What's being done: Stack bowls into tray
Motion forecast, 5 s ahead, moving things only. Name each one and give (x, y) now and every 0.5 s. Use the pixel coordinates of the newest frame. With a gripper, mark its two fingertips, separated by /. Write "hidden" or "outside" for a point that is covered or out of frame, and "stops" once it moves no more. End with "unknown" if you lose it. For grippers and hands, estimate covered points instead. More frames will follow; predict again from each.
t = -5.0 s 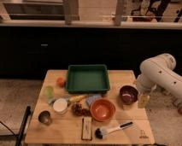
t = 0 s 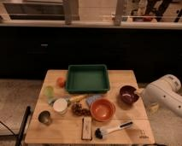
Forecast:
robot's right gripper: (151, 111)/(136, 94) (151, 110)/(135, 94) (150, 108)/(134, 94) (149, 108)/(133, 94) (148, 107)/(131, 94) (146, 106)/(129, 95) (144, 106)/(128, 96) (143, 106)/(126, 97) (142, 106)/(125, 98) (141, 106)/(124, 99) (141, 107)/(124, 99)

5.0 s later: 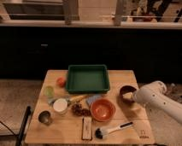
dark purple bowl: (129, 95) (127, 96) (125, 97) (124, 98) (122, 99) (120, 100) (119, 101) (117, 102) (116, 103) (113, 104) (110, 105)
orange-red bowl: (103, 110) (102, 110) (102, 110) (101, 110) (101, 110) (100, 110) (100, 111) (99, 111) stops
robot's right gripper: (141, 107)/(124, 99) (140, 106)/(124, 100) (137, 106)/(126, 101) (132, 103)/(130, 102) (131, 102)/(129, 101) (128, 101)/(127, 101) (127, 103)/(125, 103) (127, 105)/(123, 105) (127, 107)/(121, 106) (125, 106)/(123, 106) (119, 108)/(118, 108)

